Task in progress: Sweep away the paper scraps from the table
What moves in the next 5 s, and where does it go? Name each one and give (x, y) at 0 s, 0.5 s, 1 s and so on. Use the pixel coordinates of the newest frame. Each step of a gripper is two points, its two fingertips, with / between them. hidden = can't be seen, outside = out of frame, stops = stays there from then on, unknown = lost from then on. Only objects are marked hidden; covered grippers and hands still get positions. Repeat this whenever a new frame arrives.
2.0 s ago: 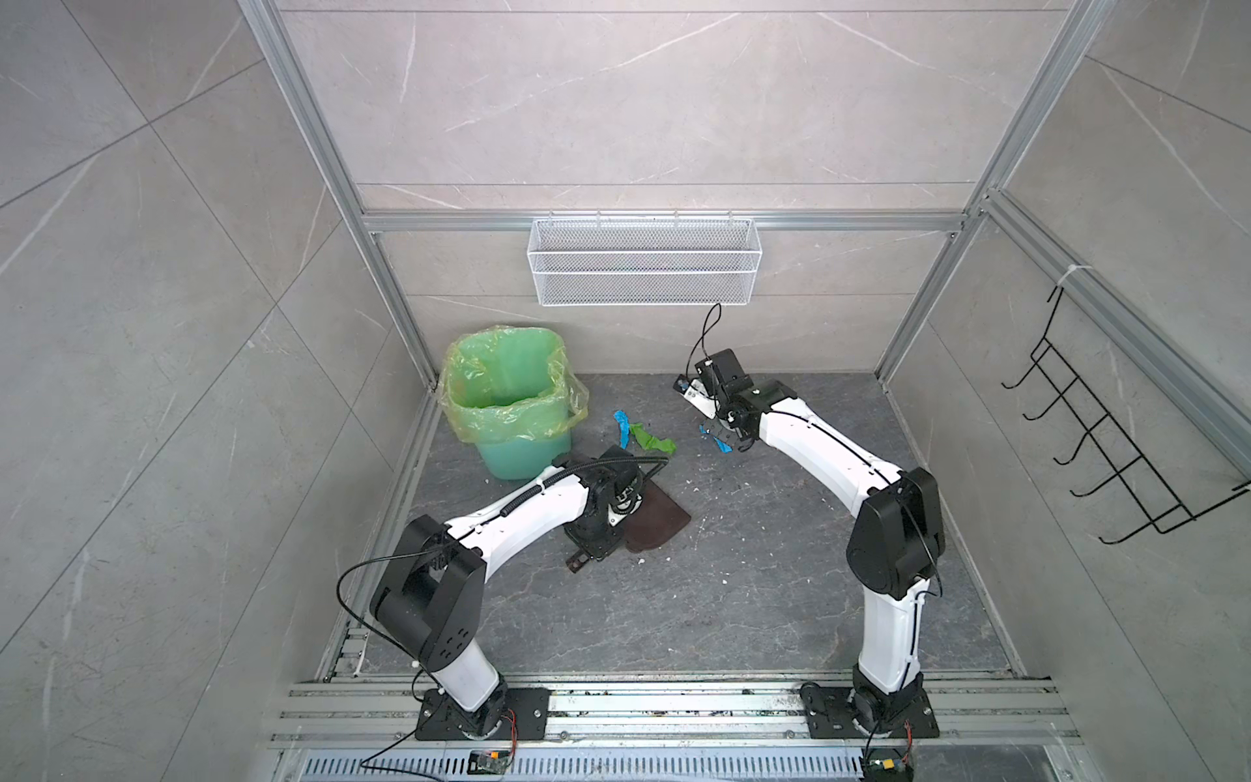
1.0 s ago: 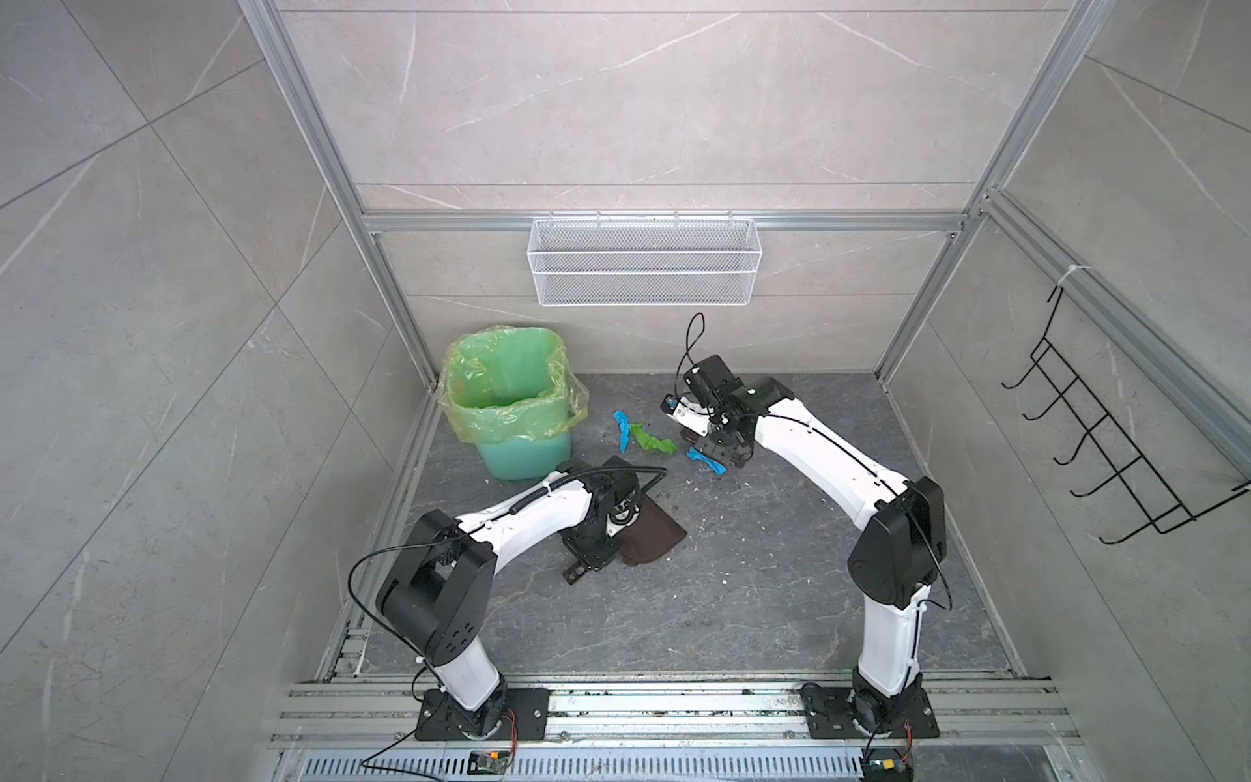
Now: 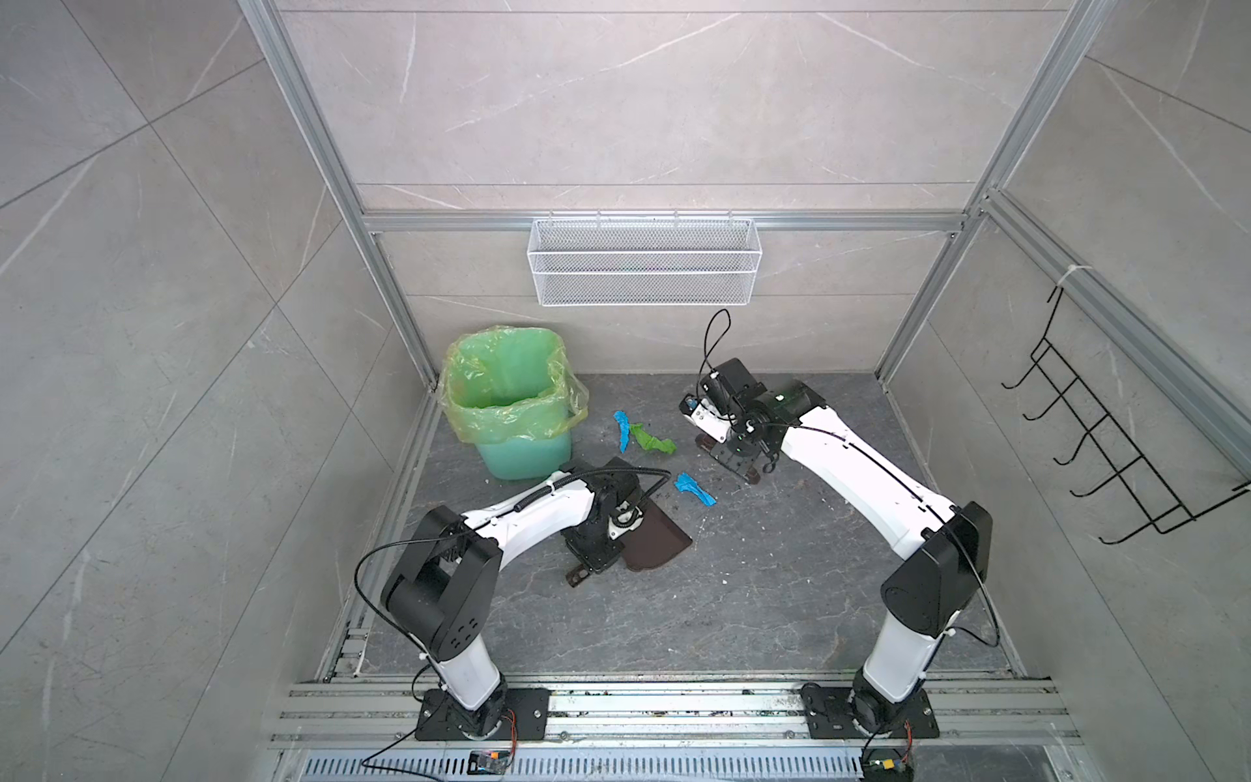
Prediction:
brown hand brush: (733, 457) (702, 485) (686, 483) (677, 475) (680, 458) (754, 434) (776, 435) (762, 453) (720, 479) (696, 497) (692, 502)
blue paper scrap: (696, 489) (678, 500) (663, 508) (660, 510) (641, 522) (644, 521) (646, 520) (647, 520) (647, 520) (649, 528) (646, 532)
pink paper scrap: hidden hidden hidden hidden hidden (788, 440) (770, 449) (741, 463) (689, 492) (659, 512) (655, 516)
robot's right gripper: (730, 453)/(737, 444) (709, 479)/(716, 470) (705, 478)/(712, 469) (684, 470)/(691, 462) (695, 451)/(704, 444) (781, 404)/(790, 397) (787, 422)/(795, 415) (758, 445)/(765, 437) (719, 469)/(726, 461) (707, 483)/(714, 475) (703, 487)/(710, 478)

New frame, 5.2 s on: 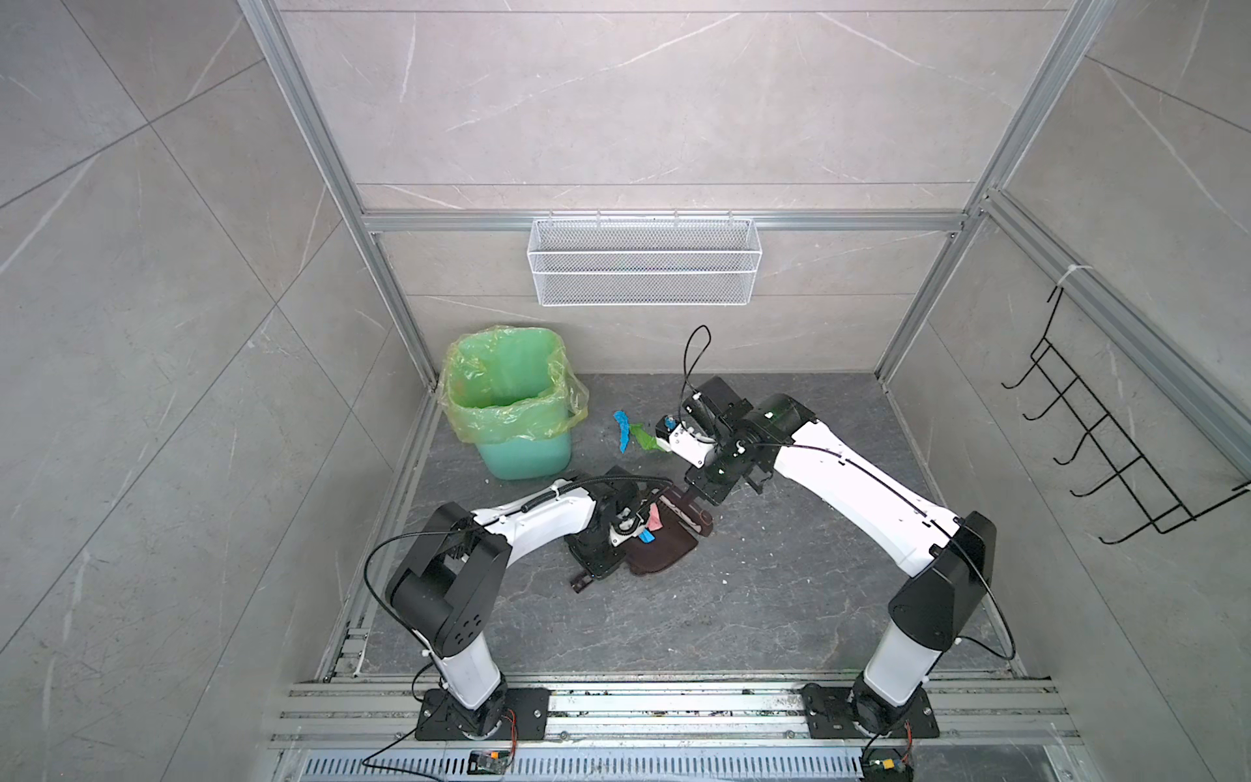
brown dustpan: (647, 543) (649, 526) (648, 472) (607, 401) (540, 372) (504, 370) (488, 365) (468, 343) (462, 337) (462, 336) (473, 331)
brown hand brush: (690, 504) (712, 479) (747, 458) (746, 461) (744, 464) (743, 465) (741, 467) (736, 464) (731, 462) (726, 460) (716, 427)
blue paper scrap: (645, 534) (646, 514) (644, 462) (605, 397) (541, 374) (508, 374) (495, 387) hidden hidden hidden hidden
pink paper scrap: (653, 518) (654, 498) (652, 442) (614, 377) (551, 355) (521, 360) (507, 371) (496, 367) hidden hidden hidden
robot's left gripper: (597, 566)/(604, 575) (597, 551)/(605, 560) (601, 505)/(609, 514) (565, 437)/(575, 445) (489, 411)/(502, 417) (459, 402)/(471, 409) (433, 399)/(445, 407) (409, 384)/(419, 395) (405, 368)/(414, 379) (407, 367)/(415, 379) (419, 381)/(432, 390)
robot's right gripper: (695, 491)/(701, 482) (722, 470)/(730, 462) (760, 457)/(770, 452) (760, 461)/(770, 457) (759, 463)/(768, 458) (758, 463)/(768, 459) (757, 465)/(767, 460) (753, 462)/(763, 457) (749, 462)/(758, 458) (746, 459)/(756, 455) (737, 427)/(746, 422)

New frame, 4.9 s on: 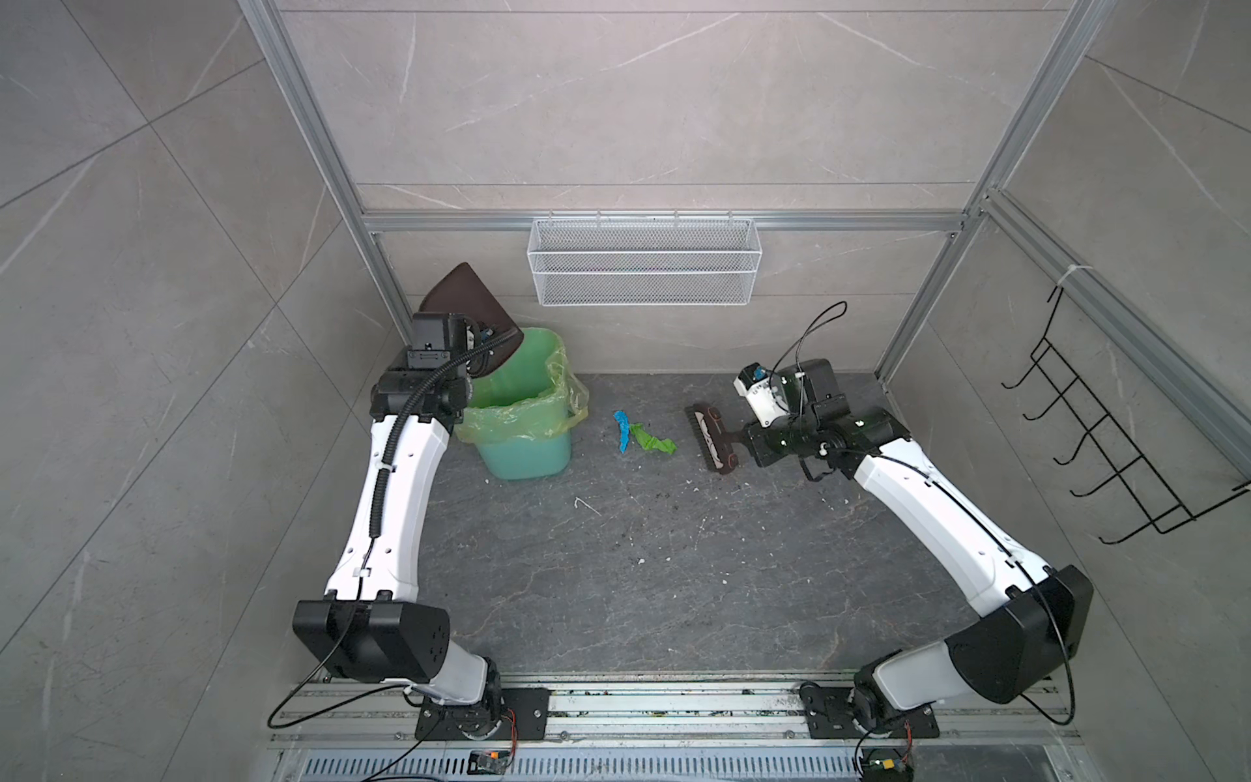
brown dustpan: (463, 325) (524, 370) (572, 433) (588, 479) (593, 498) (596, 515) (599, 536) (602, 546) stops
brown hand brush: (719, 438) (691, 407) (648, 391) (642, 409) (665, 457) (686, 471) (707, 476) (719, 493) (696, 508) (655, 520) (674, 474)
long blue paper scrap: (623, 430) (623, 430) (623, 430) (636, 442) (660, 491) (668, 518) (667, 518) (667, 518) (651, 525) (625, 536) (623, 530)
green paper scrap: (653, 440) (653, 440) (653, 440) (667, 447) (680, 453) stops
robot's left gripper: (410, 370)/(422, 380) (467, 417)/(480, 425) (524, 488)/(535, 497) (534, 522)/(545, 532) (542, 529)/(551, 537) (546, 536)/(555, 545) (547, 551)/(555, 561) (547, 565)/(555, 574) stops
robot's right gripper: (740, 438)/(749, 433) (712, 402)/(721, 396) (669, 386)/(677, 380) (652, 405)/(660, 401) (696, 453)/(704, 448) (716, 469)/(724, 462) (728, 466)/(737, 460) (733, 486)/(742, 478) (704, 490)/(713, 483) (673, 500)/(681, 493) (685, 476)/(693, 469)

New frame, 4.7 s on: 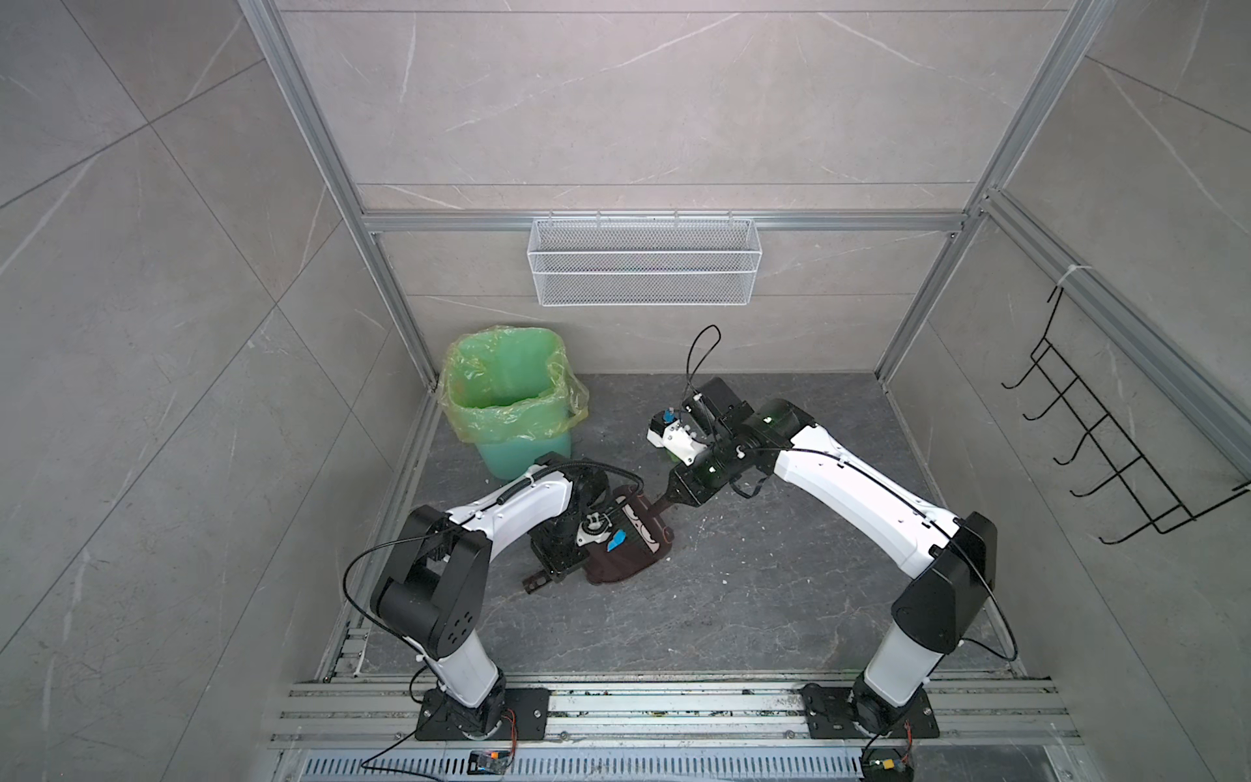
brown hand brush: (647, 522) (692, 442) (699, 435) (682, 465) (649, 501) (650, 487) (672, 444) (687, 420) (688, 435) (670, 463) (667, 488)
green paper scrap: (682, 454) (682, 454) (682, 454) hidden hidden hidden (682, 454) (682, 454) (678, 457) (658, 483) (647, 522)
robot's right gripper: (669, 498)/(676, 492) (700, 443)/(708, 436) (692, 425)/(699, 416) (684, 459)/(692, 450) (658, 483)/(665, 476) (650, 485)/(658, 477) (681, 419)/(689, 411) (687, 419)/(693, 410) (683, 430)/(689, 421) (668, 459)/(673, 450) (678, 475)/(684, 465)

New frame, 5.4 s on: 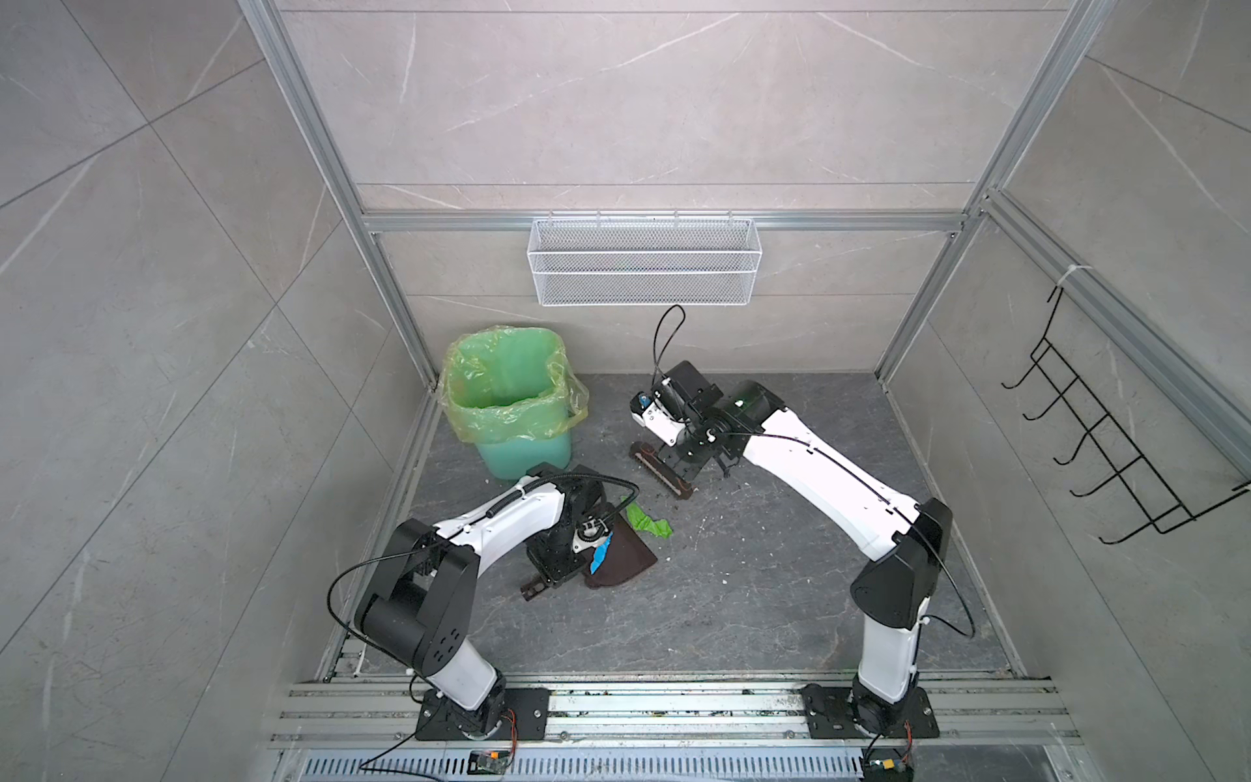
brown dustpan: (606, 555) (606, 555) (608, 550) (611, 538) (609, 505) (585, 449) (544, 397) (509, 369) (478, 355) (465, 341) (457, 329)
brown hand brush: (667, 467) (635, 504) (645, 482) (702, 453) (729, 452) (722, 458) (712, 460) (704, 460) stops
long blue paper scrap: (600, 551) (600, 555) (600, 555) (602, 543) (601, 513) (580, 464) (541, 412) (508, 383) (480, 373) (469, 371) hidden
green paper scrap: (647, 522) (629, 542) (626, 540) (630, 524) (630, 493) (608, 443) (566, 390) (532, 363) (505, 355) (497, 362) (491, 365)
robot's left gripper: (548, 577)/(555, 586) (549, 574)/(556, 584) (552, 573)/(559, 583) (553, 568)/(560, 577) (558, 530)/(566, 540) (526, 490)/(536, 498) (494, 444)/(506, 452) (454, 407)/(467, 413) (427, 400)/(441, 406) (406, 384)/(420, 392) (396, 371)/(408, 381)
robot's right gripper: (671, 462)/(679, 453) (650, 488)/(657, 480) (653, 476)/(660, 468) (723, 442)/(733, 436) (735, 447)/(745, 443) (729, 454)/(740, 450) (724, 458)/(734, 455) stops

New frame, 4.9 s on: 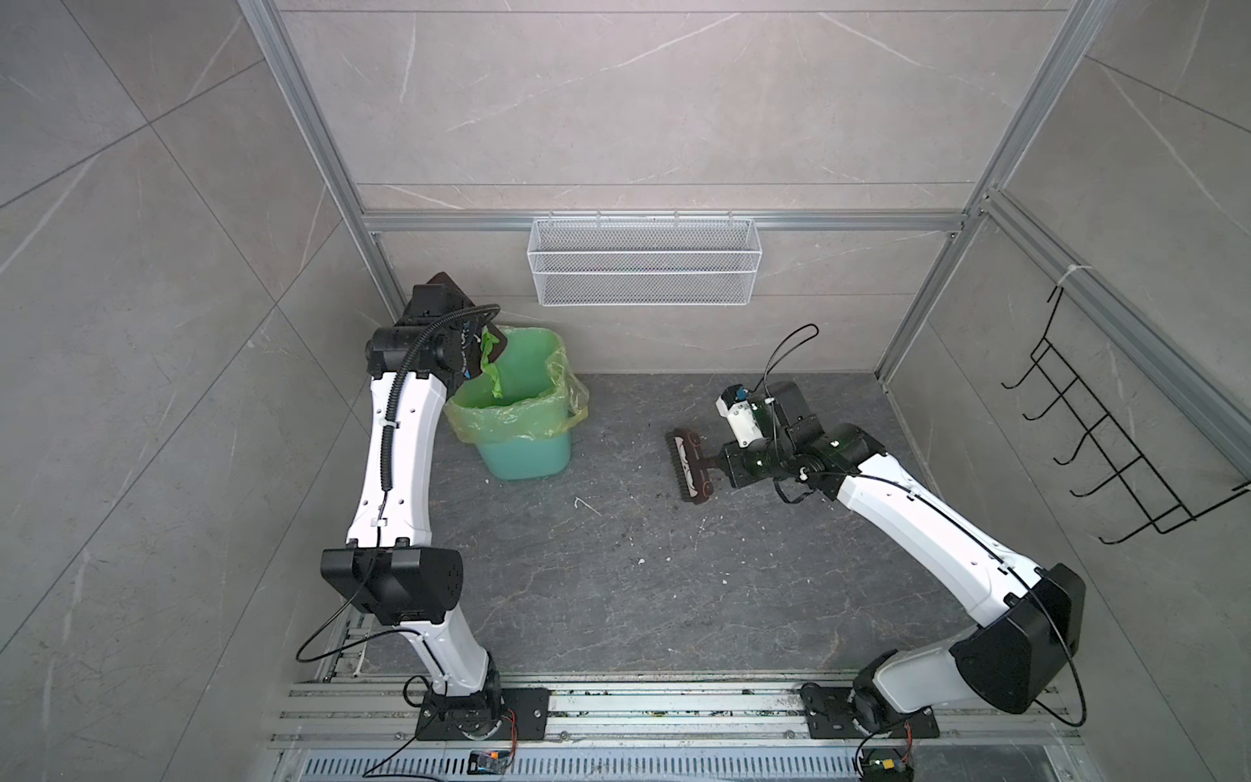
brown dustpan: (457, 330) (456, 325) (451, 319) (466, 327) (538, 347) (601, 384) (644, 441) (668, 479) (681, 500) stops
brown hand brush: (698, 465) (696, 465) (696, 463) (700, 461) (711, 449) (729, 435) (754, 425) (766, 431) (769, 443) (767, 447) (757, 452)
green paper scrap: (491, 362) (494, 377) (506, 393) hidden hidden hidden hidden hidden hidden hidden hidden
robot's left gripper: (397, 374)/(409, 384) (400, 359)/(409, 370) (396, 342)/(404, 355) (399, 348)/(406, 361) (463, 371)/(473, 383) (532, 416)/(541, 427) (587, 469)/(594, 480) (627, 502)/(634, 512) (638, 518)/(644, 528) (635, 521)/(645, 536) (632, 510)/(646, 527)
robot's right gripper: (717, 462)/(727, 458) (715, 463)/(725, 460) (719, 461)/(729, 458) (721, 462)/(731, 458) (725, 458)/(735, 454) (751, 443)/(762, 438) (772, 438)/(784, 433) (778, 449)/(790, 443) (779, 457)/(791, 451) (776, 459)/(787, 454) (765, 465)/(776, 459)

